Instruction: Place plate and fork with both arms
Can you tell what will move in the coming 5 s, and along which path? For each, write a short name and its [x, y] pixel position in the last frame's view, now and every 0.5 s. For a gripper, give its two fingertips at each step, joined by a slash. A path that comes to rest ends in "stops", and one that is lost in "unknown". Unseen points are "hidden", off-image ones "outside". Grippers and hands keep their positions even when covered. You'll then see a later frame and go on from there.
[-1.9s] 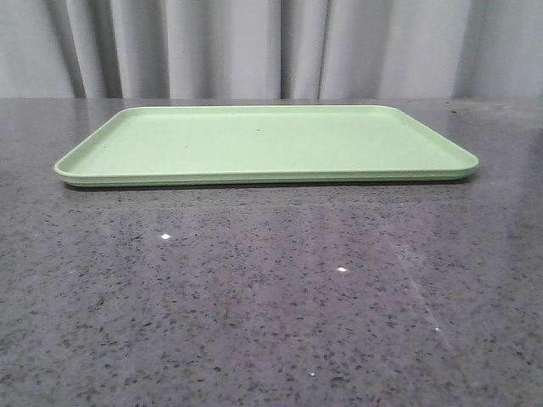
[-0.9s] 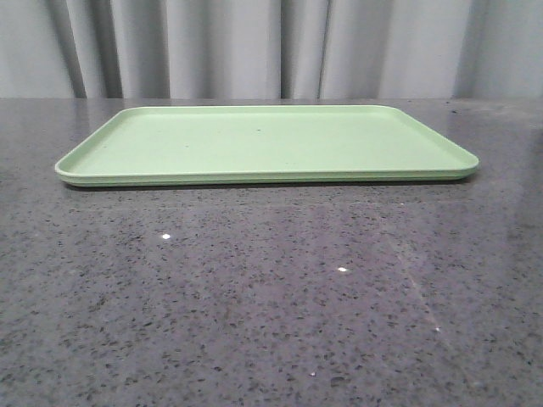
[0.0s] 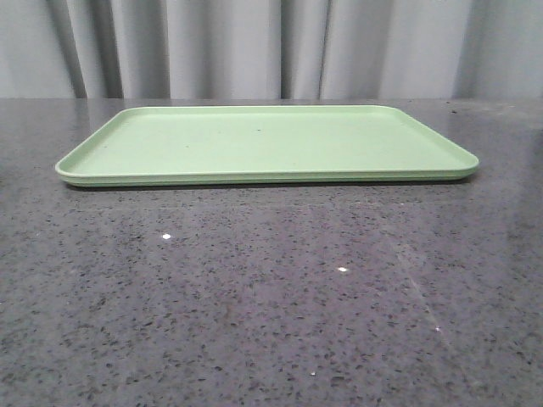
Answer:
cream round plate: hidden hidden hidden [7, 152] [15, 85] [36, 56] [124, 71] [228, 95] [246, 125] stops
yellow plastic fork: hidden hidden hidden hidden hidden [42, 48] [139, 68] [259, 93] [273, 125] stops
light blue spoon: hidden hidden hidden hidden hidden [8, 42] [105, 64] [227, 92] [243, 122] stops
robot's left gripper: outside outside outside outside outside outside [55, 53]/[57, 51] [147, 96]/[149, 95] [167, 127]/[170, 125] [170, 131]/[173, 129] [171, 139]/[173, 138]

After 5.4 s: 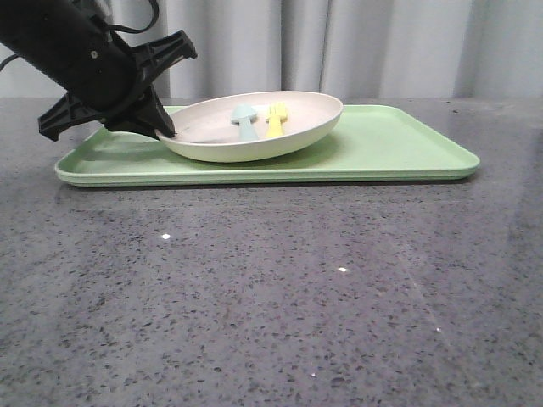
robot's left gripper: [172, 138]/[174, 137] [161, 145]/[185, 131] [141, 124]/[175, 105] [52, 9]/outside outside outside outside stops
robot's right gripper: outside outside outside outside outside outside outside outside outside [300, 27]/[345, 32] [272, 99]/[315, 99]

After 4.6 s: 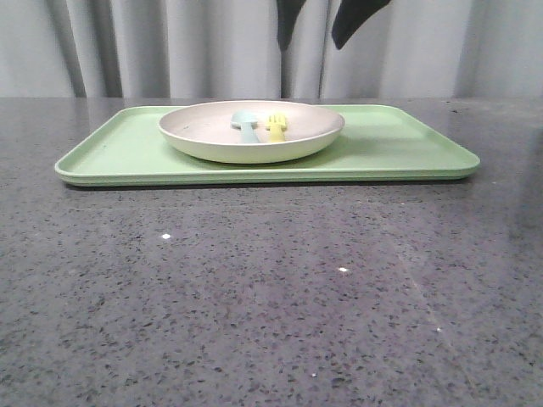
yellow plastic fork: [277, 130] [277, 130] [277, 130] [277, 130] [277, 130] [283, 130] [285, 130] [286, 131] [291, 122] [320, 75] [371, 78]
robot's right gripper: [290, 45]/[335, 48] [270, 106]/[313, 106] [264, 119]/[307, 121] [263, 141]/[306, 141] [264, 142]/[305, 143] [273, 142]/[295, 143] [274, 142]/[294, 143] [276, 142]/[291, 142] [279, 130]/[294, 130] [307, 82]/[323, 82] [355, 63]/[370, 63]

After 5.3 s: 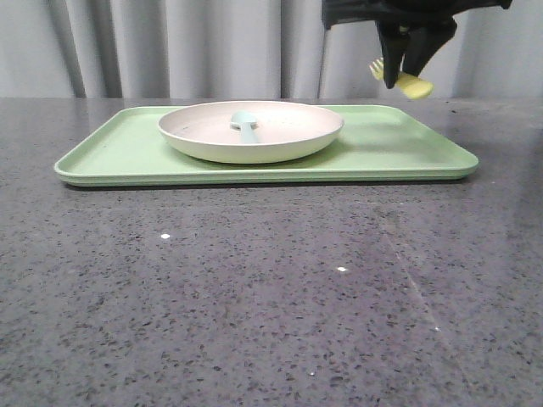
yellow plastic fork: [401, 80] [391, 107] [389, 127] [385, 142] [382, 145] stops
robot's right gripper: [389, 87]/[404, 86] [380, 123]/[394, 123] [376, 132]/[391, 132] [374, 146]/[388, 147] [370, 154]/[384, 154] [363, 153]/[392, 154] [380, 87]/[413, 89] outside outside outside outside

